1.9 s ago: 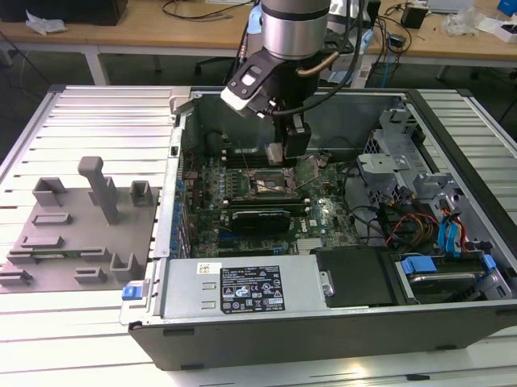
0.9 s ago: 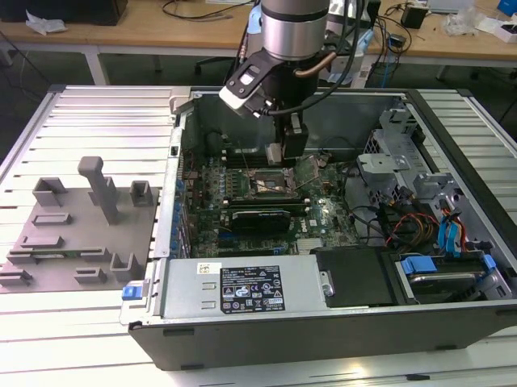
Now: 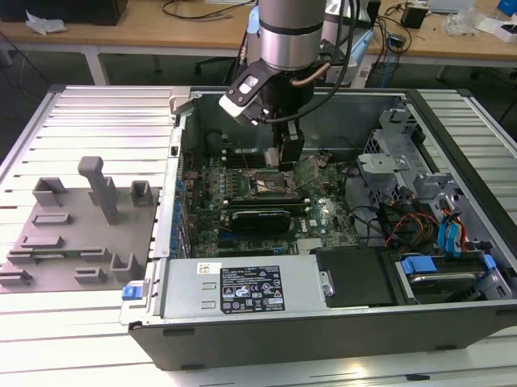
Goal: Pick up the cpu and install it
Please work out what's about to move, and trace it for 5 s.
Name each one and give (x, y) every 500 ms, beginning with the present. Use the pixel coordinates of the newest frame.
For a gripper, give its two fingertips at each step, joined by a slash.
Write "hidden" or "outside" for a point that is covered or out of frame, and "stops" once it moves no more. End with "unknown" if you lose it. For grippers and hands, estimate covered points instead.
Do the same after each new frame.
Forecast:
silver CPU chip: (275, 157) (275, 160) (274, 162) (274, 165) (273, 168) (273, 168) (273, 169) stops
gripper: (284, 170)/(280, 151) (283, 173)/(279, 154) (282, 176)/(278, 158) (282, 179)/(277, 161) (281, 182)/(277, 164) (281, 182)/(277, 164) (280, 181)/(276, 163) (279, 180)/(275, 162) (279, 181)/(275, 163) (278, 182)/(275, 165) (276, 185)/(273, 167)

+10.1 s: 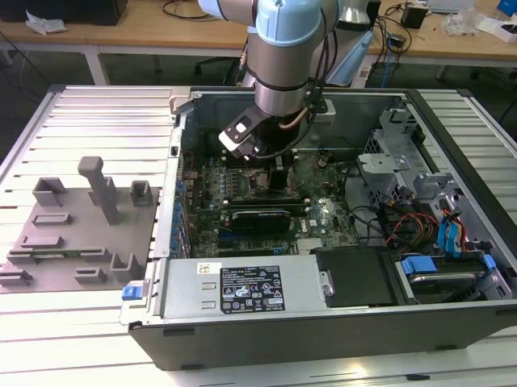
gripper: (272, 193)/(269, 171) (272, 193)/(269, 171) (272, 191)/(270, 174) (271, 186)/(270, 180) (271, 183)/(271, 183) (271, 184)/(271, 183) (271, 182)/(271, 182) (271, 178)/(271, 178) (272, 171)/(272, 171) (273, 166)/(273, 166) (273, 166)/(273, 165)

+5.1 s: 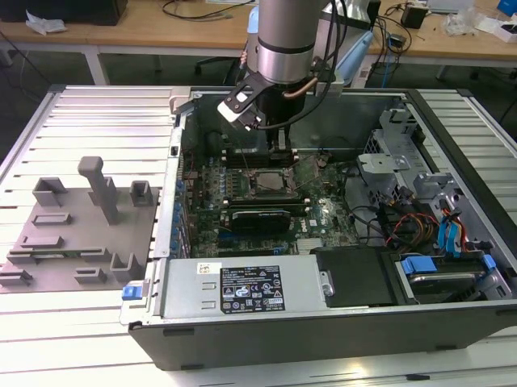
gripper: (273, 166)/(273, 165) (273, 165)/(273, 165) (273, 165)/(273, 165) (273, 164)/(273, 164) (273, 162)/(273, 162) (274, 159)/(274, 158) (274, 158)/(274, 158) (274, 158)/(274, 158) (274, 158)/(274, 157) (278, 158)/(278, 157) (280, 158)/(280, 157)

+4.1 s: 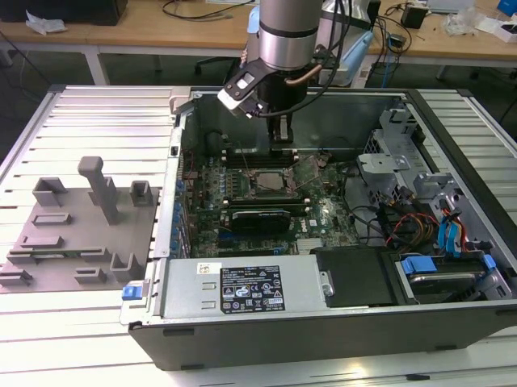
gripper: (275, 158)/(275, 157) (279, 158)/(279, 157) (280, 158)/(280, 157) (283, 158)/(283, 157) (291, 158)/(291, 157) (306, 158)/(306, 157) (319, 158)/(318, 157) (328, 161)/(328, 161) (329, 164)/(329, 164) stops

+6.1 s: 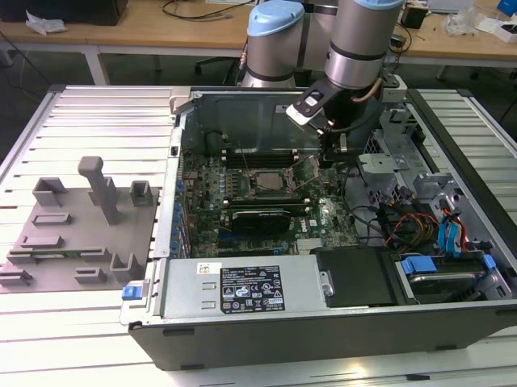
metal CPU socket cover: (306, 173) (306, 172) (304, 171) (301, 170) (294, 172) (286, 175) (277, 178) (271, 181) stops
gripper: (323, 167)/(323, 167) (322, 167)/(322, 167) (321, 167)/(321, 167) (317, 167)/(317, 167) (310, 167)/(310, 167) (302, 167)/(302, 167) (295, 167)/(295, 167) (294, 167)/(294, 167) (291, 168)/(291, 167) (289, 169)/(289, 168) (286, 171)/(286, 171)

